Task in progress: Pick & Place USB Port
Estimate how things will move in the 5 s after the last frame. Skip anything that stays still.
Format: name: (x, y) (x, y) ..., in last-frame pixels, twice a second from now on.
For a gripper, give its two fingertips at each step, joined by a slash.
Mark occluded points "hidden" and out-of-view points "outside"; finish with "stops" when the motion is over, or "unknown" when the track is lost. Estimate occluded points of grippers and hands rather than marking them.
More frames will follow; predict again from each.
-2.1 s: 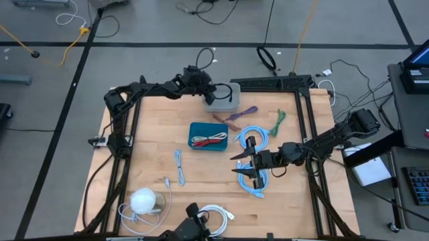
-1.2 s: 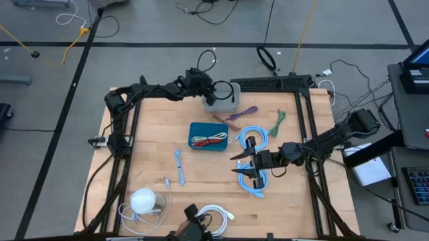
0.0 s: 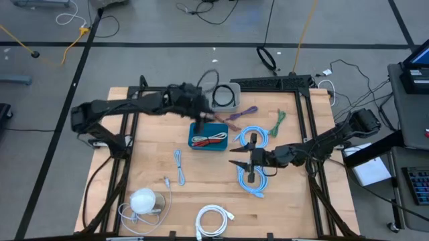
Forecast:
green bundled cable: (278, 123) (278, 123) (278, 123) (278, 123) hidden hidden hidden (262, 117) (247, 114) (219, 129) (208, 136)
robot's left gripper: (214, 114)/(214, 121) (196, 140)/(197, 148) (191, 128)/(194, 135) (189, 127)/(193, 134) (189, 128)/(193, 135) stops
robot's right gripper: (229, 159)/(230, 150) (239, 138)/(243, 131) (255, 123)/(261, 119) (279, 123)/(285, 121) (276, 126)/(282, 124) (273, 129)/(279, 128) (274, 128)/(274, 128) (268, 121)/(268, 121) (253, 116)/(253, 116) (232, 127)/(232, 126) (223, 136)/(223, 136)

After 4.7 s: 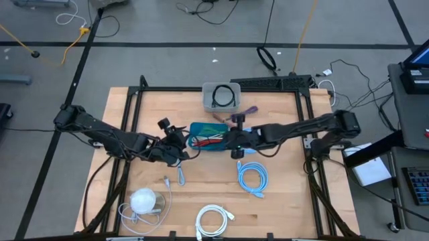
robot's right gripper: (226, 133)/(226, 133) (219, 135)/(219, 135) (215, 137)/(215, 137) (214, 136)/(214, 136) (215, 135)/(215, 133) (215, 131)/(216, 125) (239, 125)/(241, 120) (250, 129)/(252, 126) (252, 139)/(253, 136) (252, 158)/(252, 154) (237, 192)/(237, 188)

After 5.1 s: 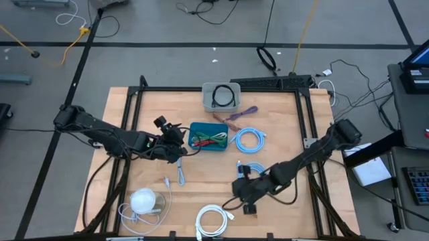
white coiled cable: (212, 221) (212, 221) (212, 221) (212, 221) (212, 221) (210, 221) (210, 221) (214, 197) (212, 173) (209, 156) (208, 146)
robot's left gripper: (182, 124)/(186, 130) (183, 128)/(187, 135) (183, 130)/(187, 137) (183, 132)/(187, 139) (183, 133)/(187, 140) (183, 134)/(187, 141) (183, 134)/(186, 140) (180, 128)/(185, 135) (165, 124)/(170, 129) (171, 147)/(171, 151) (181, 140)/(182, 152)
robot's right gripper: (233, 195)/(233, 191) (225, 206)/(224, 200) (224, 211)/(225, 202) (221, 220)/(223, 213) (225, 217)/(226, 210) (219, 218)/(221, 211) (226, 208)/(228, 204) (220, 190)/(220, 189) (223, 152)/(223, 152) (211, 155)/(211, 155) (217, 137)/(217, 137)

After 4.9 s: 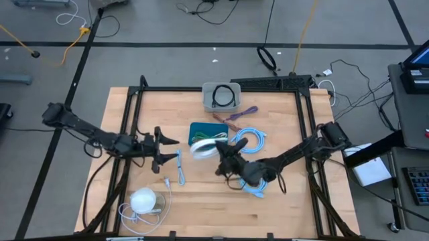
white coiled cable: (208, 148) (206, 139) (205, 138) (204, 121) (214, 102) (222, 94) (223, 93) (221, 94) stops
robot's left gripper: (180, 143)/(180, 155) (188, 136)/(190, 147) (193, 136)/(194, 146) (191, 124)/(192, 126) (204, 99)/(205, 101) (216, 96)/(217, 98) (214, 90)/(215, 92) (212, 92)/(213, 94) (211, 91)/(212, 92) stops
robot's right gripper: (216, 141)/(216, 141) (218, 131)/(218, 131) (216, 131)/(216, 130) (218, 146)/(221, 141) (226, 165)/(229, 158) stops

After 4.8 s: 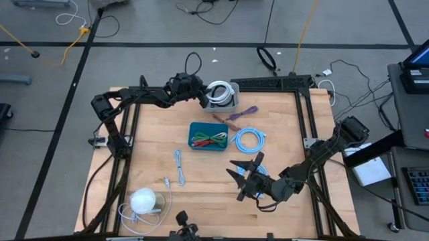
robot's left gripper: (209, 88)/(211, 89) (210, 89)/(211, 90) (211, 91)/(212, 92) (210, 88)/(212, 92) (210, 84)/(214, 90) (214, 90)/(214, 90) (224, 145)/(224, 145) (200, 153)/(200, 153) (193, 149)/(193, 150) stops
robot's right gripper: (227, 168)/(230, 161) (226, 167)/(230, 159) (226, 165)/(229, 158) (225, 165)/(228, 157) (225, 165)/(228, 157) (225, 165)/(228, 158) (231, 149)/(236, 143) (245, 132)/(248, 128) (255, 123)/(258, 120) (259, 133)/(265, 128) (254, 140)/(258, 135)

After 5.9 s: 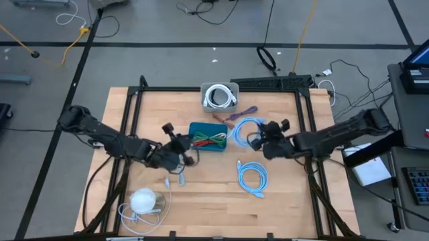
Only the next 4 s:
blue coiled cable: (247, 132) (231, 139) (227, 138) (227, 139) (222, 120) (217, 102) (216, 92) (221, 94) (223, 95)
robot's left gripper: (195, 133)/(195, 134) (208, 128)/(208, 130) (212, 130)/(212, 142) (216, 131)/(217, 142) (219, 135)/(220, 137) (211, 107)/(212, 109) (209, 89)/(209, 90) (215, 94)/(215, 95) (217, 89)/(217, 91)
robot's right gripper: (258, 124)/(259, 124) (242, 131)/(242, 131) (238, 131)/(238, 131) (237, 132)/(238, 132) (235, 133)/(235, 133) (233, 154)/(237, 148) (234, 157)/(238, 152) stops

